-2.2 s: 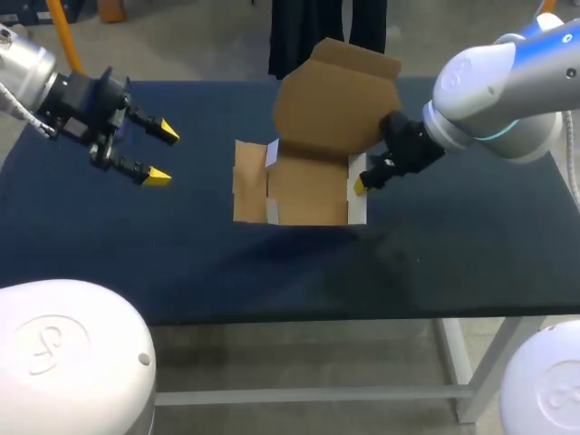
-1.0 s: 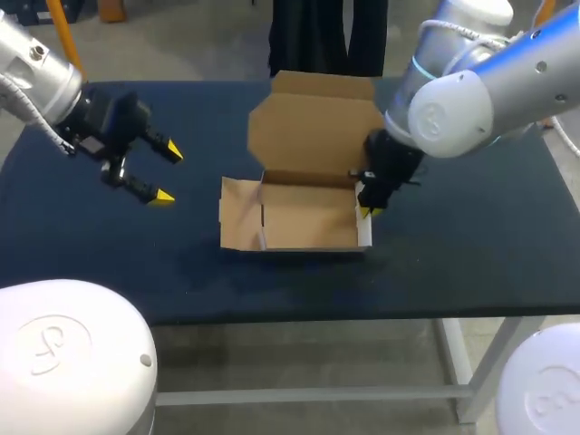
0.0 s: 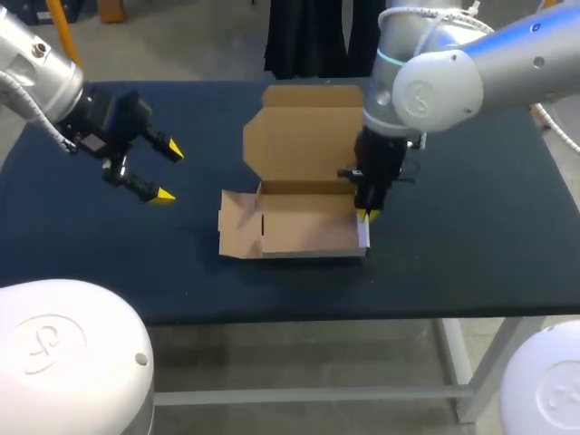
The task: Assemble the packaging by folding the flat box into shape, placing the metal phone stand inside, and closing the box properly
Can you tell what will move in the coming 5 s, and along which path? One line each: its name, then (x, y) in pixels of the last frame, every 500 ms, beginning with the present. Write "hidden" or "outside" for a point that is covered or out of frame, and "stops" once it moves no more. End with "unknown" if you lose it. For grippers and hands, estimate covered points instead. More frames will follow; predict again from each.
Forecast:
cardboard box: (297, 176) (296, 180) (294, 185) (293, 188) (292, 188) (291, 188) (291, 188) (291, 187) (293, 186) stops
robot's right gripper: (368, 216) (362, 219) (361, 220) (360, 221) (357, 221) (357, 221) (356, 222) (356, 223) (356, 226) stops

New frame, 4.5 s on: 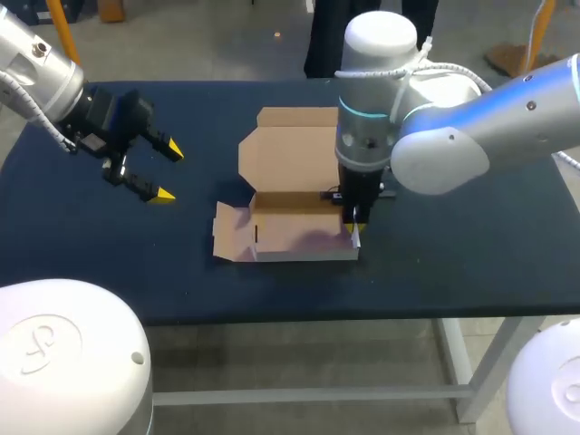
robot's left gripper: (169, 175) (169, 175) (169, 175) (169, 175) (169, 175) (169, 175) (169, 175) (169, 175) (171, 176) (178, 194) (176, 197)

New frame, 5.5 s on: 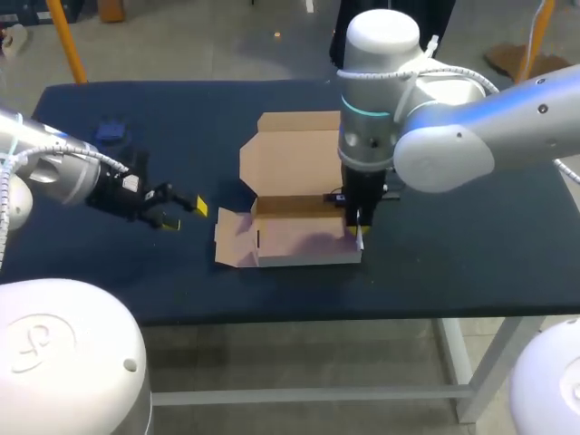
robot's left gripper: (185, 216) (200, 224) (212, 231) (222, 230) (230, 221) (242, 214) (245, 208) (205, 207) (185, 218) (185, 228) (196, 235)

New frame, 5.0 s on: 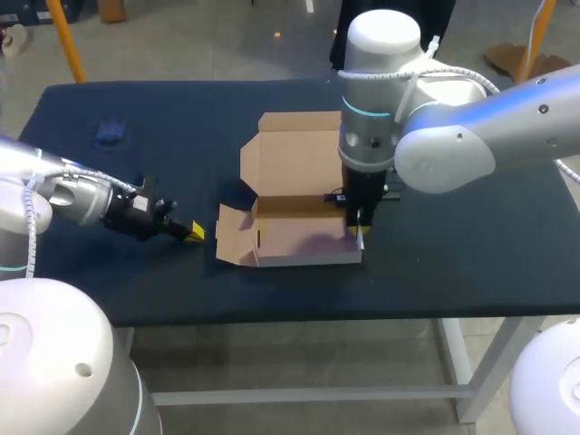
robot's left gripper: (196, 235) (211, 237) (220, 233) (230, 226) (236, 225) (235, 222) (238, 222) (245, 222) (250, 222) (255, 225) (257, 227)

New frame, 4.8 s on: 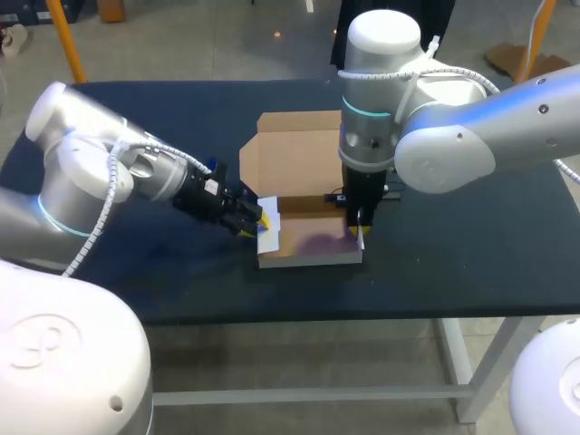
robot's right gripper: (361, 229) (361, 229) (362, 229) (362, 229) (362, 229) (362, 229) (359, 223) (374, 216) (392, 216) (397, 216) (432, 235)

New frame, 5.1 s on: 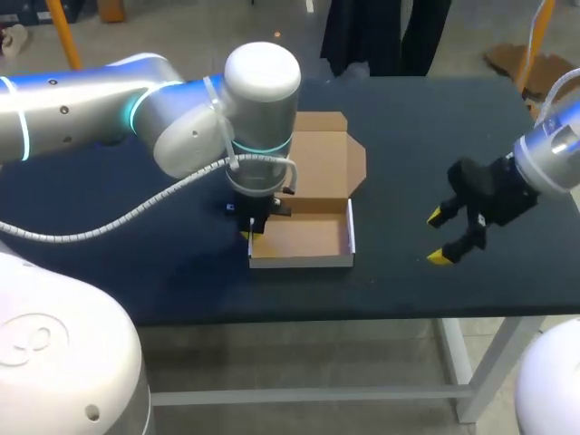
robot's left gripper: (250, 232) (247, 231) (249, 230) (250, 228) (249, 219) (226, 219) (187, 223) (157, 229) (134, 223) (122, 223) (121, 225)
robot's right gripper: (436, 237) (440, 240) (437, 242) (434, 241) (433, 233) (441, 217) (454, 211) (466, 207) (488, 206) (510, 212) (516, 216)

